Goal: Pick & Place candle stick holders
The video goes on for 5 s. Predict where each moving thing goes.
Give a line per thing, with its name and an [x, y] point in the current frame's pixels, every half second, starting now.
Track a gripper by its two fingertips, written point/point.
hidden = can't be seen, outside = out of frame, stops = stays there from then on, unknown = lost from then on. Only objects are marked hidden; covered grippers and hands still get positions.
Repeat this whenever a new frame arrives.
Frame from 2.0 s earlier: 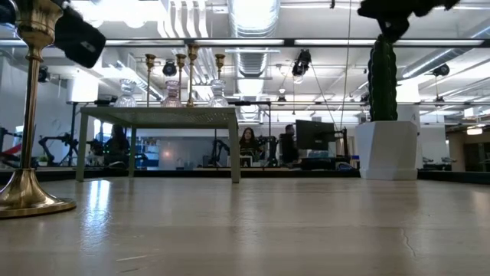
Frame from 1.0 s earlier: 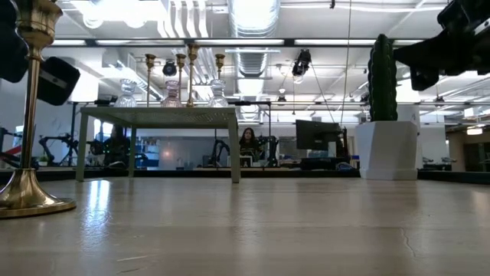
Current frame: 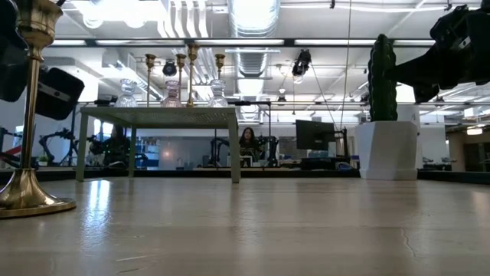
tall brass candlestick holder: [29, 107] [29, 107] [29, 107] [29, 105] [28, 102] [97, 63] [151, 33] [144, 38] [143, 52] [145, 69] [145, 78]
robot's left gripper: outside [4, 79]/outside [54, 111]/[14, 97] [56, 88]/[1, 64] [41, 70]/[33, 67] [155, 50]/[154, 48] [155, 20]/[156, 20] [149, 30]/[150, 30] [150, 51]/[150, 50] [149, 66]/[150, 66] [150, 78]/[151, 78]

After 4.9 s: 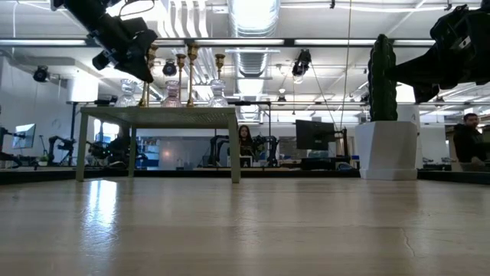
robot's left gripper: [150, 77]/[151, 77] [150, 78]/[151, 78] [146, 81]/[147, 80] [144, 80]/[147, 79] [131, 77]/[138, 75] [129, 57]/[131, 46] [148, 23]/[139, 5] outside [85, 10]/[60, 0] [100, 43]/[79, 38] [87, 38]/[63, 34]

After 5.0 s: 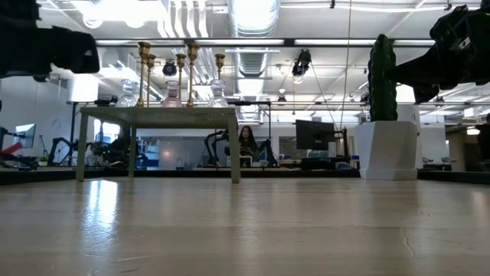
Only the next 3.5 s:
robot's left gripper: [87, 38]/[63, 34] [107, 60]/[91, 51] [114, 63]/[102, 55] stops
robot's right gripper: [383, 76]/[383, 76] [383, 76]/[383, 76] [383, 76]/[383, 76] [383, 76]/[383, 76] [383, 76]/[383, 76] [392, 64]/[392, 64] [389, 73]/[389, 73] [389, 72]/[389, 72]

